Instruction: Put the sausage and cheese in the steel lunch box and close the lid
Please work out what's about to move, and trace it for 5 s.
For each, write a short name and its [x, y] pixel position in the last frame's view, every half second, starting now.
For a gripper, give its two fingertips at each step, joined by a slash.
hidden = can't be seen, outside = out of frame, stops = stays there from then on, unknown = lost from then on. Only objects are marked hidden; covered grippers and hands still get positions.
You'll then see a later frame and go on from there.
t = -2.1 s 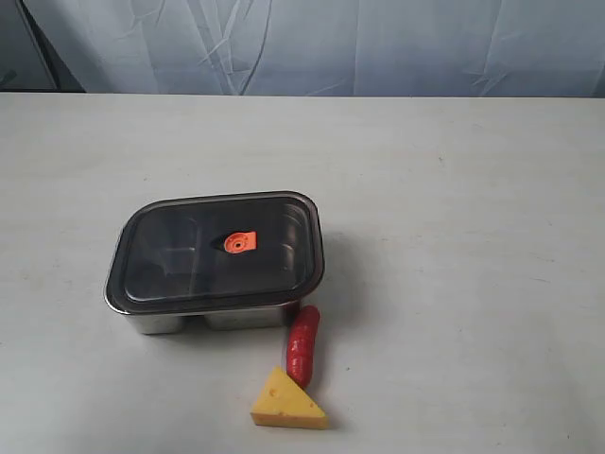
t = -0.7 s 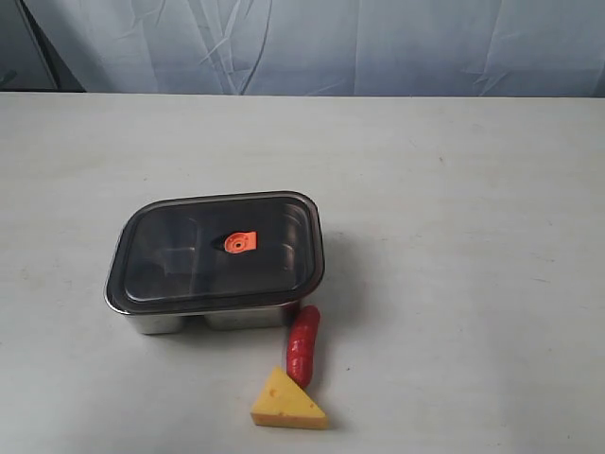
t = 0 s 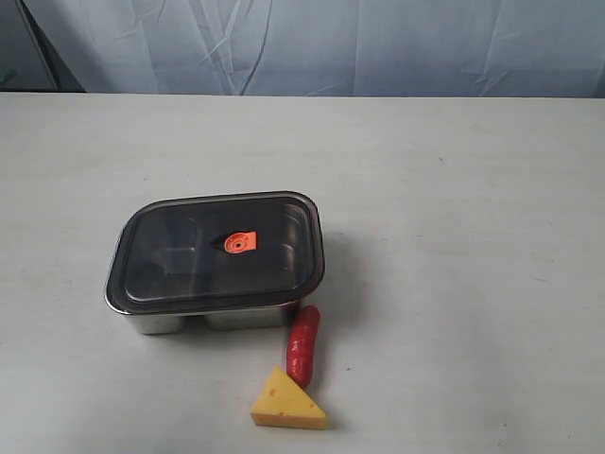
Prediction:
robot's right gripper: outside [527, 151]/[527, 151] [403, 244]/[405, 245] [350, 234]/[378, 244] [331, 226]/[355, 242] [315, 187]/[334, 204] [308, 196]/[325, 212] [305, 194]/[321, 211] [291, 208]/[310, 222] [299, 210]/[306, 216] [299, 208]/[307, 214]

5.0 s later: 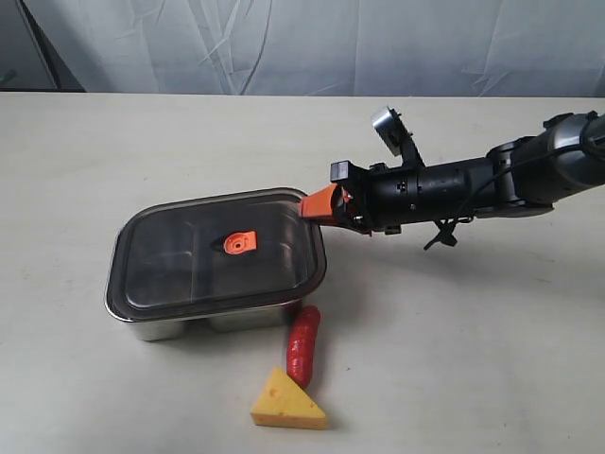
transparent lid with orange valve: [217, 253] [210, 249] [214, 244] [212, 242] [276, 108] [343, 134] [408, 209] [437, 275] [425, 308] [428, 313] [432, 317]
robot's right gripper: [299, 208]/[307, 214] [292, 192]/[298, 197] [296, 187]/[301, 192] [296, 182]/[300, 187] [346, 35]/[349, 38] outside [415, 113]/[419, 107] [375, 309]/[375, 308] [374, 378]/[375, 377] [374, 390]/[377, 381] [335, 369]/[356, 332]

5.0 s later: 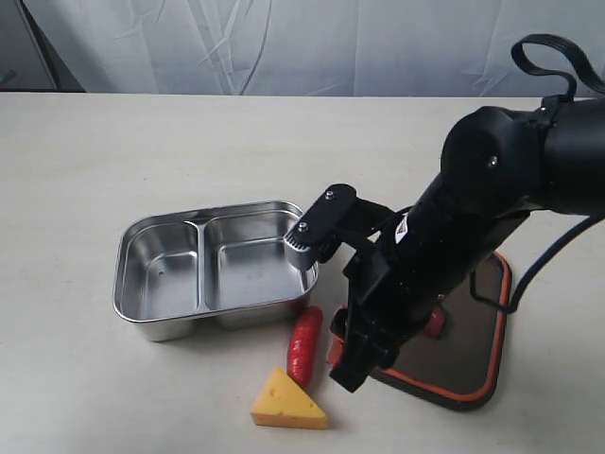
red sausage: [303, 346] [303, 346] [303, 346] [303, 346] [298, 347] [310, 352] [309, 332] [281, 247] [258, 238] [257, 259] [253, 274]
robot's right gripper: [335, 369]/[356, 332] [315, 331]/[354, 313] [293, 340]/[335, 332] [280, 334]/[323, 329] [275, 346]/[318, 343] [289, 364]/[320, 362] [293, 351]/[324, 346] [256, 248]/[288, 242] [229, 237]/[258, 227] [238, 260]/[272, 246] [251, 266]/[291, 245]

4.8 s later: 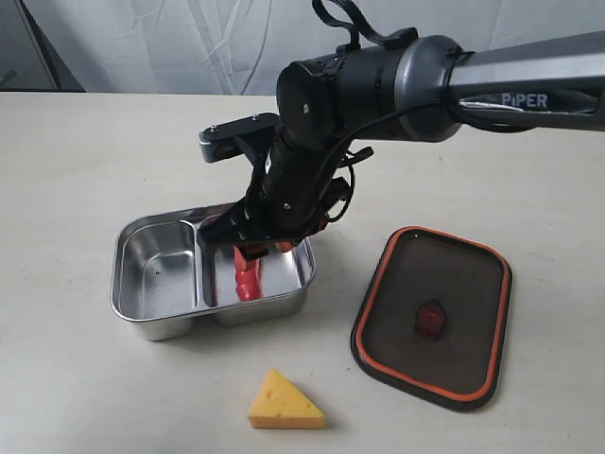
yellow cheese wedge: [284, 405] [284, 405] [284, 405] [284, 405] [282, 405] [282, 394] [279, 394] stops
robot's right gripper: [239, 263]/[280, 245] [242, 294]/[280, 260] [301, 411]/[327, 362] [298, 415]/[324, 358] [281, 449]/[291, 386] [280, 435]/[291, 374] [283, 417]/[295, 357] [280, 422]/[293, 363] stops

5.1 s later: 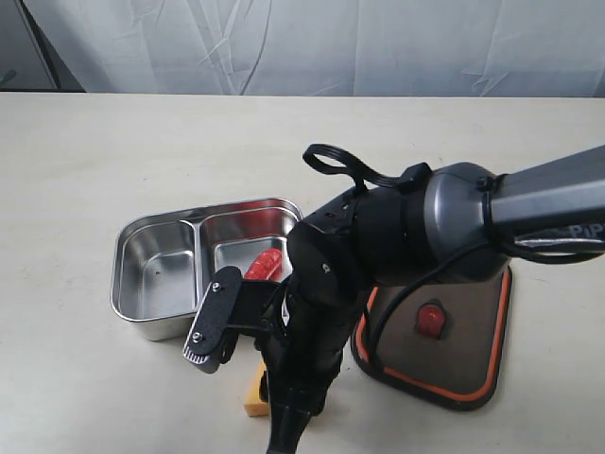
yellow cheese wedge: [278, 390] [278, 390] [251, 344] [163, 265] [125, 250] [159, 276] [168, 288] stops
robot's right gripper: [281, 413]/[290, 373] [282, 412]/[290, 373] [258, 369]/[268, 329] [143, 268]/[163, 233] [127, 273]/[151, 245] [149, 271]/[175, 246] [155, 267]/[182, 245] [325, 140]/[345, 133] [453, 218]/[497, 211] [472, 252]/[517, 247] [491, 260]/[535, 257]

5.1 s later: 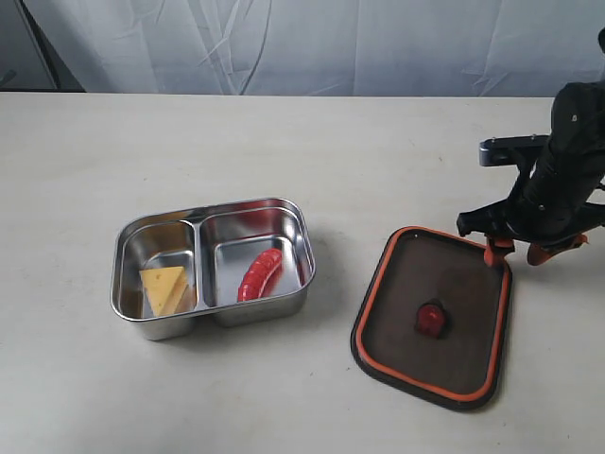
transparent lid with orange valve: [432, 317] [432, 317] [428, 284] [423, 239] [418, 194] [374, 204] [315, 234] [263, 283] [231, 286] [201, 284] [199, 286]
robot's left gripper: outside outside outside outside outside outside [47, 224]/[47, 224] [118, 243]/[139, 229] [137, 255]/[158, 241] [147, 264]/[168, 249] [154, 259]/[160, 255]
robot's right gripper: [490, 263]/[533, 260] [488, 271]/[526, 268] [500, 270]/[512, 269] [526, 229]/[539, 227] [510, 141]/[523, 141] [478, 129]/[491, 130] [383, 131]/[395, 127] [317, 174]/[328, 167] [296, 166]/[307, 159] [271, 170]/[283, 163] [269, 169]/[281, 162]

